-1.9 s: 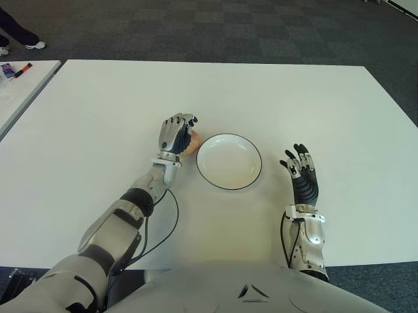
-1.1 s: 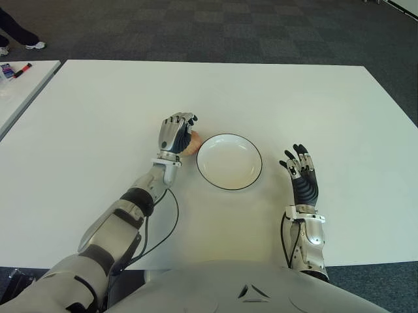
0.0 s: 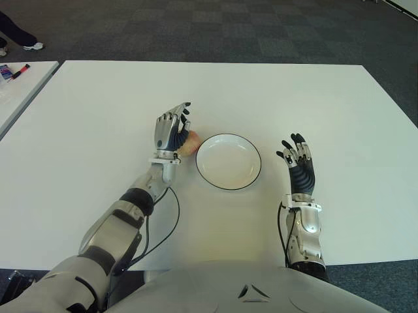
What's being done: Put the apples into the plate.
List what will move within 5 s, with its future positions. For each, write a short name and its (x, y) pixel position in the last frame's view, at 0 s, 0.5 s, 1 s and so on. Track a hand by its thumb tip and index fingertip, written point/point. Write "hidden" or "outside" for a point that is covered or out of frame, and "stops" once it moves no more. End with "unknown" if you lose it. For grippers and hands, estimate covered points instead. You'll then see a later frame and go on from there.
left robot hand: (187, 121)/(190, 104) (190, 114)/(174, 91) (187, 113)/(163, 89) (185, 112)/(161, 88) (184, 110)/(158, 87) (184, 110)/(157, 86) (178, 111)/(153, 89) (171, 113)/(151, 92) (166, 114)/(149, 93) (163, 116)/(147, 95) (161, 120)/(144, 99)
right robot hand: (277, 153)/(298, 134) (266, 137)/(283, 117) (257, 122)/(272, 100) (245, 122)/(259, 95) (233, 121)/(247, 90) (221, 121)/(234, 87) (210, 119)/(217, 83) (208, 123)/(214, 88) (206, 124)/(211, 90) (204, 126)/(208, 92) (199, 128)/(203, 94)

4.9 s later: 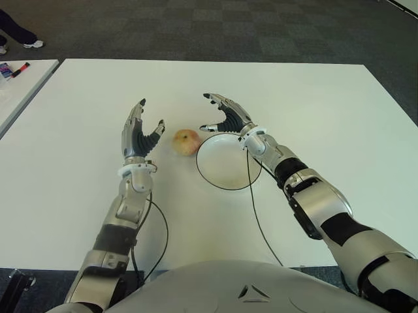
left robot hand: (162, 120)/(144, 99) (159, 120)/(141, 100) (157, 123)/(142, 104) (158, 129)/(147, 111) (160, 133)/(153, 116) (163, 135)/(158, 119) (167, 136)/(162, 119) (167, 136)/(163, 119) (169, 137)/(165, 120) (171, 139)/(167, 121) (172, 141)/(170, 124)
right robot hand: (200, 128)/(204, 95) (197, 128)/(199, 94) (193, 131)/(194, 96) (190, 136)/(188, 102) (189, 140)/(186, 107) (188, 143)/(185, 110) (189, 145)/(185, 111) (189, 145)/(185, 110) (190, 150)/(185, 115) (191, 154)/(185, 117) (193, 155)/(188, 121)

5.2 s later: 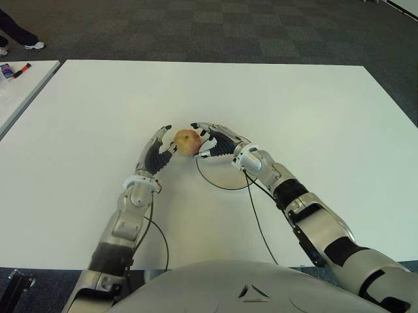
left robot hand: (172, 143)/(171, 127) (174, 143)/(173, 128) (173, 140)/(171, 125) (173, 138)/(170, 122) (172, 137)/(170, 120) (171, 136)/(171, 120) (175, 138)/(174, 122) (181, 139)/(177, 124) (181, 138)/(174, 122) (180, 133)/(169, 118) (177, 129)/(161, 117)
right robot hand: (194, 156)/(191, 125) (194, 155)/(189, 125) (193, 154)/(188, 124) (191, 152)/(187, 123) (191, 150)/(187, 121) (192, 149)/(188, 120) (192, 149)/(189, 120) (193, 148)/(191, 120) (194, 147)/(193, 120) (195, 145)/(195, 119) (195, 143)/(196, 120)

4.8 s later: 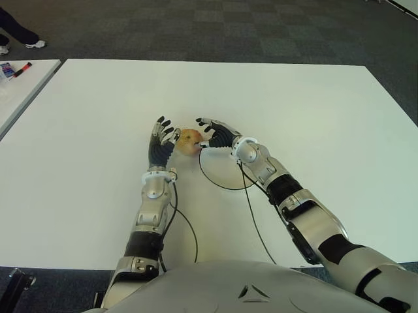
left robot hand: (178, 130)/(163, 117) (175, 128)/(158, 117) (172, 128)/(153, 119) (172, 129)/(151, 121) (172, 129)/(151, 123) (172, 128)/(150, 122) (170, 126)/(148, 121) (169, 124)/(149, 121) stops
right robot hand: (195, 144)/(196, 120) (195, 142)/(196, 120) (196, 140)/(197, 120) (197, 139)/(198, 119) (197, 139)/(198, 118) (196, 139)/(197, 119) (194, 140)/(195, 120) (194, 138)/(195, 119) stops

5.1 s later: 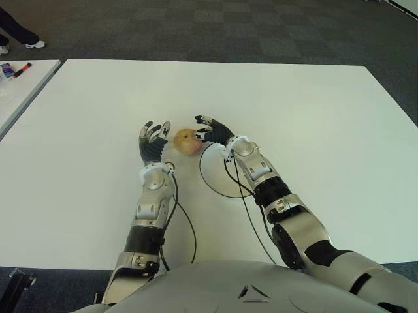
left robot hand: (168, 122)/(152, 121) (176, 127)/(153, 125) (182, 134)/(158, 129) (179, 136)/(157, 129) (180, 136)/(157, 129) (179, 136)/(157, 129) (178, 136)/(156, 129) (178, 136)/(158, 130) (177, 136)/(158, 130) (175, 135)/(155, 130) (174, 134)/(153, 130)
right robot hand: (193, 135)/(195, 117) (190, 139)/(194, 120) (185, 143)/(194, 122) (185, 147)/(193, 123) (185, 148)/(195, 122) (185, 149)/(193, 123) (185, 150)/(192, 125) (185, 151)/(191, 126) (185, 152)/(190, 127) stops

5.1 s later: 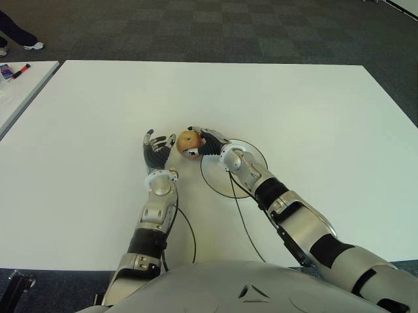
red-yellow apple: (190, 145) (190, 145) (191, 145) (192, 146) (193, 147) (193, 147) (193, 147) (193, 147) (195, 146) (197, 145) (200, 143)
right robot hand: (183, 153)/(188, 128) (182, 153)/(188, 129) (182, 153)/(191, 130) (182, 154)/(192, 131) (182, 154)/(193, 131) (182, 153)/(193, 131) (182, 154)/(193, 131) (182, 154)/(193, 131) (184, 152)/(196, 130) (186, 151)/(199, 129) (189, 149)/(202, 128)

